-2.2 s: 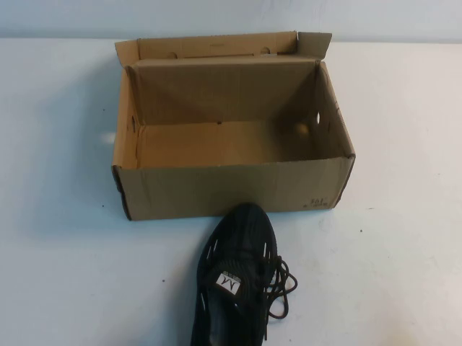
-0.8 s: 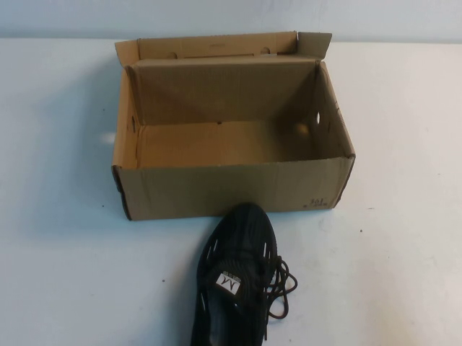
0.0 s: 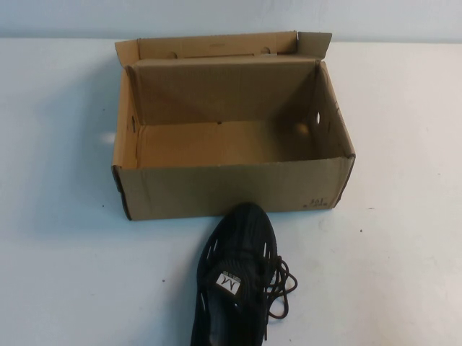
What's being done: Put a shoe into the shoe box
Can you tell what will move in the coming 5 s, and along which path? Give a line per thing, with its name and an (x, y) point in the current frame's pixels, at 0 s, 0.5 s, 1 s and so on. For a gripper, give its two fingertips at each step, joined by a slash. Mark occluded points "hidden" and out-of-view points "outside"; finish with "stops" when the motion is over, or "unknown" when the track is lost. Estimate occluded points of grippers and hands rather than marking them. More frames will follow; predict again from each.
black sneaker: (235, 287) (235, 287) (235, 287) (235, 287) (235, 287) (235, 287) (235, 287) (235, 287) (213, 288) (191, 289) (168, 282)
robot's right gripper: outside outside outside outside (344, 180)/(348, 176) (256, 271)/(266, 243) (223, 311)/(235, 276) (241, 280)/(256, 249) (235, 295)/(251, 265) (245, 273)/(247, 270) (184, 242)/(185, 241)

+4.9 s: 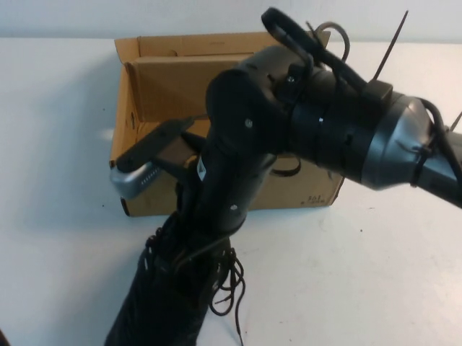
black sneaker: (173, 290) (148, 250) (123, 209) (120, 171) (132, 135) (133, 128) (132, 129) (129, 136) (127, 132) (121, 112) (117, 91)
brown cardboard shoe box: (231, 128) (231, 126) (231, 125) (233, 121) (237, 116) stops
robot's left gripper: outside outside/(8, 265) outside/(30, 250) (25, 136)/(76, 189) (58, 78)/(102, 129) (113, 104)/(146, 156) (119, 119)/(124, 126) (118, 117)/(123, 124) (112, 115)/(117, 121) (97, 73)/(103, 80) (93, 56)/(99, 63)
robot's right gripper: (198, 254)/(198, 253) (157, 195)/(158, 195) (155, 159)/(156, 159) (192, 101)/(193, 101) (179, 95)/(180, 95) (172, 101)/(173, 101) (165, 100)/(166, 100) (151, 97)/(165, 95) (150, 94)/(166, 74) (205, 11)/outside (247, 114)/(247, 114)

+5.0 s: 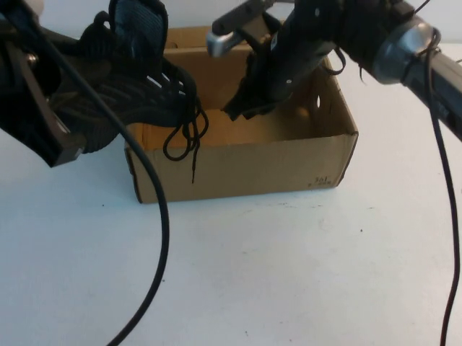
black sneaker: (117, 91) (107, 79) (97, 75) (93, 77) (92, 82) (94, 88) (95, 93) (95, 94) (100, 94) (131, 101) (181, 119)
brown cardboard shoe box: (238, 115) (237, 119) (241, 135) (243, 147) (242, 152) (241, 154) (240, 155) (235, 159) stops
robot's left gripper: (93, 56)/(99, 63) (75, 43)/(82, 51) (58, 33)/(65, 41) (57, 36)/(65, 44) (59, 43)/(67, 51) (62, 53)/(68, 60) (63, 54)/(69, 62) (63, 54)/(69, 62) (62, 52)/(69, 60) (105, 70)/(111, 78) (158, 73)/(162, 81)
robot's right gripper: (247, 114)/(247, 114) (247, 156)/(247, 156) (229, 194)/(229, 194) (201, 210)/(202, 210) (252, 164)/(252, 164) (285, 161)/(285, 161) (298, 168)/(298, 168) (284, 220)/(284, 220) (281, 156)/(281, 156) (244, 90)/(244, 90) (314, 27)/(314, 27)

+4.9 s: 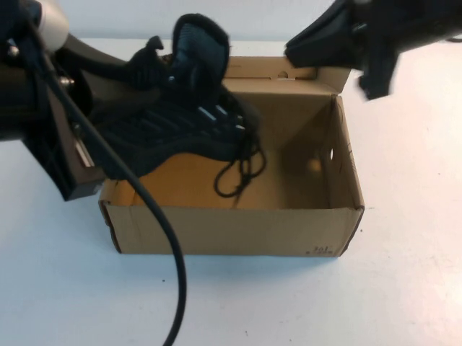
black sneaker: (170, 120) (213, 126) (227, 138) (224, 148) (217, 167) (219, 187) (219, 193) (218, 199) (218, 206) (220, 210) (231, 208)
robot's left gripper: (144, 77)/(149, 84) (194, 75)/(198, 82) (203, 89)/(207, 95) (208, 107)/(211, 113) (200, 115)/(203, 122) (202, 132)/(205, 140) (202, 137)/(204, 145) (203, 152)/(205, 160) (204, 152)/(206, 161) (204, 148)/(206, 156) (200, 129)/(208, 151)
robot's right gripper: (294, 55)/(294, 55) (316, 60)/(318, 54) (312, 96)/(322, 71) (316, 70)/(325, 39) (313, 101)/(322, 74) (314, 149)/(319, 129) (315, 188)/(318, 147) (288, 193)/(294, 155) (271, 197)/(273, 168) (272, 179)/(272, 177) (273, 180)/(273, 178)

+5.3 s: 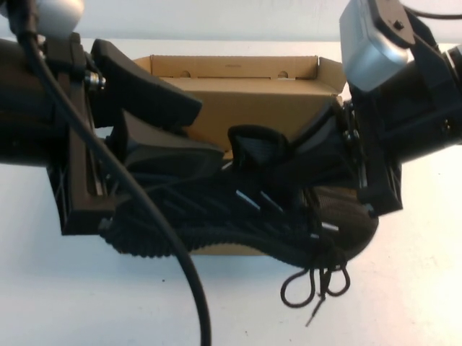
black sneaker: (238, 207) (242, 143) (239, 114) (238, 95) (227, 84) (222, 106) (220, 131) (224, 136) (229, 143) (232, 155) (234, 162)
robot's left gripper: (197, 112)/(213, 152) (189, 55)/(215, 92) outside/(202, 26) (138, 43)/(138, 43) (127, 60)/(128, 60) (127, 60)/(127, 60) (127, 62)/(127, 62) (129, 72)/(129, 72) (129, 72)/(129, 72) (129, 77)/(129, 77) (129, 80)/(130, 80)
robot's right gripper: (272, 174)/(272, 172) (280, 104)/(280, 102) (269, 87)/(270, 86) (256, 66)/(257, 64) (248, 39)/(248, 37) (232, 78)/(233, 77) (229, 103)/(230, 101) (231, 112)/(233, 111) (232, 118)/(233, 116) (231, 132)/(232, 131) (229, 142)/(230, 141)

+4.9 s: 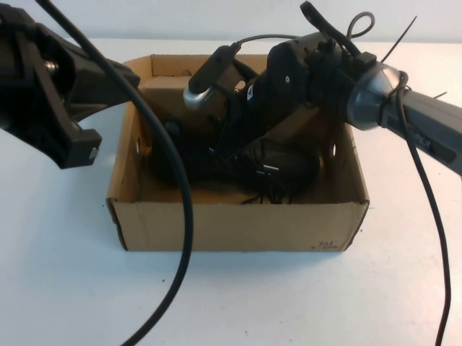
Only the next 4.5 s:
robot's left gripper: (129, 80)/(130, 80) (126, 83)/(126, 83) (116, 124)/(117, 124) (57, 173)/(57, 173) outside outside outside outside outside outside
robot's right gripper: (229, 141)/(231, 140) (225, 145)/(239, 131) (244, 98)/(248, 93) (267, 78)/(267, 78) (339, 116)/(340, 116) (447, 171)/(447, 171) (461, 198)/(461, 198) stops

